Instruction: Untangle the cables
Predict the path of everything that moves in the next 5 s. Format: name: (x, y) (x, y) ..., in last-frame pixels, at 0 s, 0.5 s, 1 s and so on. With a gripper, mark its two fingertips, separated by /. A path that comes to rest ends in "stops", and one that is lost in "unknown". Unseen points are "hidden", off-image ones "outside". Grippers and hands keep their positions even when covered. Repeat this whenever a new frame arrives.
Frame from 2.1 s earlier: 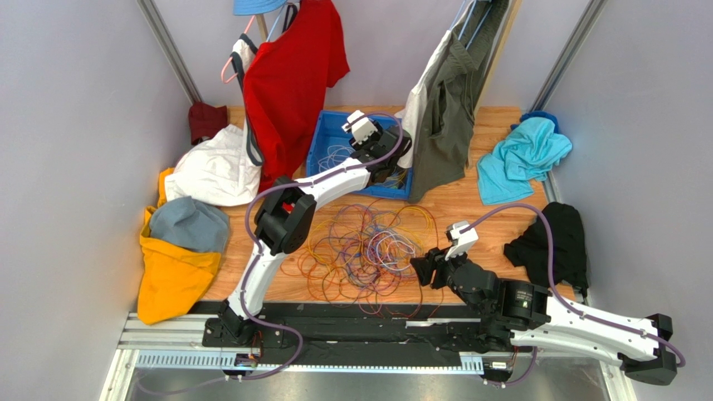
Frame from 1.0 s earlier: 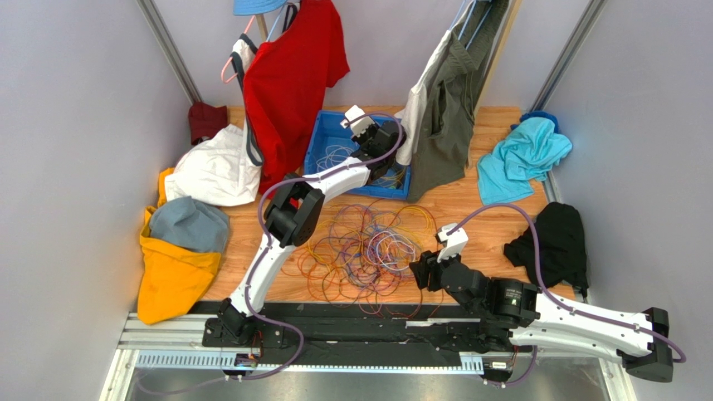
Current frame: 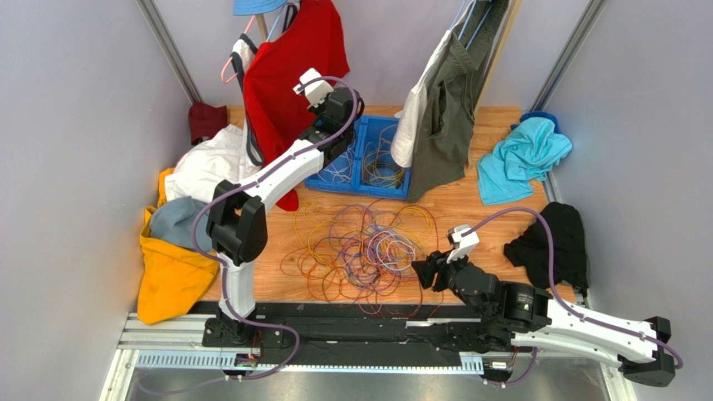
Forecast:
white cable: (390, 248) (390, 248) (390, 248) (390, 248) (390, 248) (388, 248) (382, 237) (373, 211) (366, 203) (369, 208) (381, 239)
robot's left gripper: (334, 101)/(334, 101) (324, 138)/(327, 136) (311, 134)/(332, 125) (348, 211)/(365, 213) (322, 219)/(338, 220) (313, 229)/(329, 230) (312, 220)/(329, 221) (338, 223)/(356, 235) (365, 227)/(377, 248) (386, 217)/(397, 236) (388, 222)/(388, 222)
robot's right gripper: (413, 263)/(427, 258) (412, 264)/(426, 260) (408, 264)/(422, 259) (402, 263)/(416, 258) (409, 243)/(420, 242) (408, 248)/(409, 248) (386, 198)/(386, 198) (380, 182)/(380, 182) (377, 175)/(377, 174) (381, 180)/(381, 180) (397, 201)/(409, 192)

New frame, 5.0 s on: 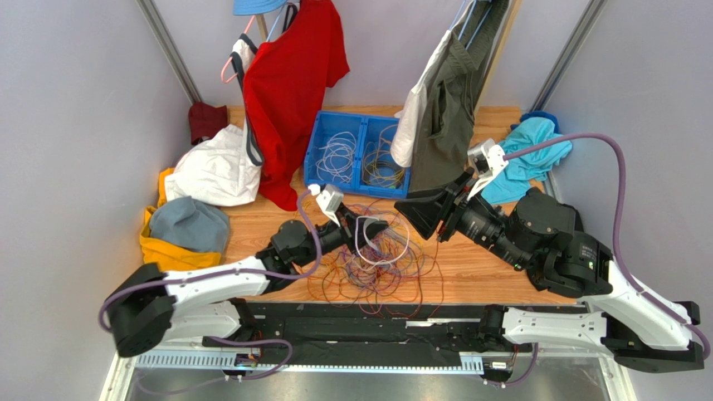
white cable: (381, 241) (367, 240) (367, 253) (365, 257) (365, 252) (362, 235) (369, 176) (373, 178) (370, 177) (369, 168) (354, 148)
robot's left gripper: (388, 222)/(388, 222) (367, 215)/(367, 215) (365, 229)/(365, 229) (365, 230)/(365, 230) (363, 235)/(363, 235) (363, 203)/(363, 203) (374, 139)/(374, 139) (376, 149)/(376, 149) (373, 151)/(373, 151) (361, 144)/(361, 144) (345, 122)/(345, 122)
robot's right gripper: (397, 201)/(409, 192) (413, 226)/(428, 219) (389, 235)/(405, 227) (372, 231)/(373, 231) (383, 224)/(383, 224) (380, 233)/(397, 225) (394, 232)/(413, 225) (375, 253)/(394, 243) (361, 245)/(363, 244) (397, 263)/(397, 263) (401, 278)/(411, 276)

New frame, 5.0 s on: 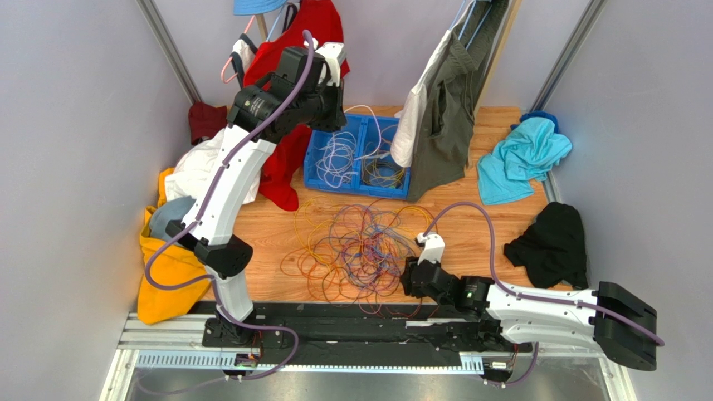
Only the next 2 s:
white cable: (354, 148) (333, 143) (337, 145) (335, 160) (335, 160)
robot's left gripper: (345, 122)/(345, 122) (326, 111)/(326, 111) (329, 108)/(329, 108) (316, 123)/(339, 123) (325, 148)/(354, 152)
robot's right gripper: (401, 278)/(411, 276) (397, 263)/(412, 260) stops

